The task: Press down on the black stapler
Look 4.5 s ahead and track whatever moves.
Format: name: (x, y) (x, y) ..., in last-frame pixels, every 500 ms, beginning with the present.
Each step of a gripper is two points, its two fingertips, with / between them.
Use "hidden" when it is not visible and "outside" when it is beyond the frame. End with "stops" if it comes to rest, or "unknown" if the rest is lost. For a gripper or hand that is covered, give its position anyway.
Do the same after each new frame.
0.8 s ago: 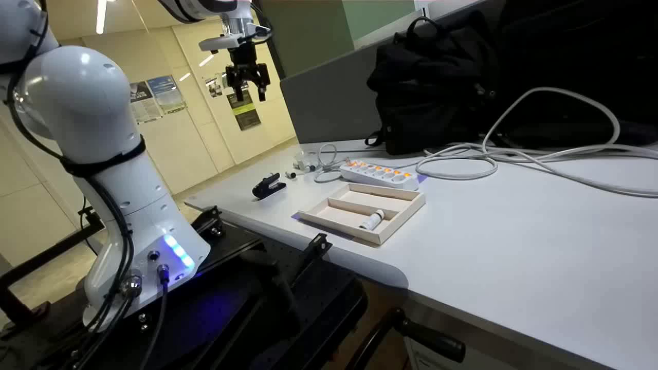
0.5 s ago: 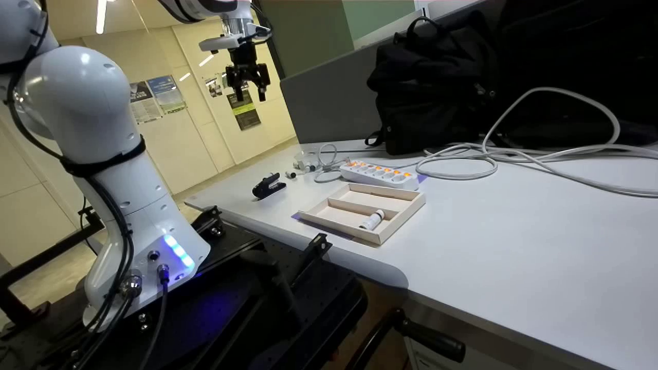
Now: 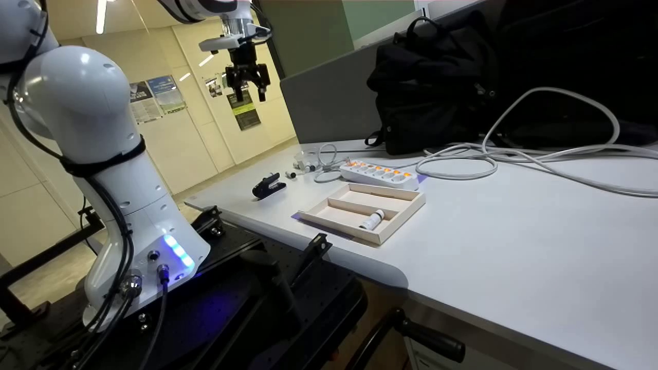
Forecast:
black two-finger gripper: (241, 101)/(262, 101) (242, 130)/(256, 127) (249, 155)/(255, 151) (263, 164)/(265, 163) (265, 164)/(267, 163) (270, 170)/(272, 169) (277, 178)/(279, 177) (278, 180)/(280, 179) stops

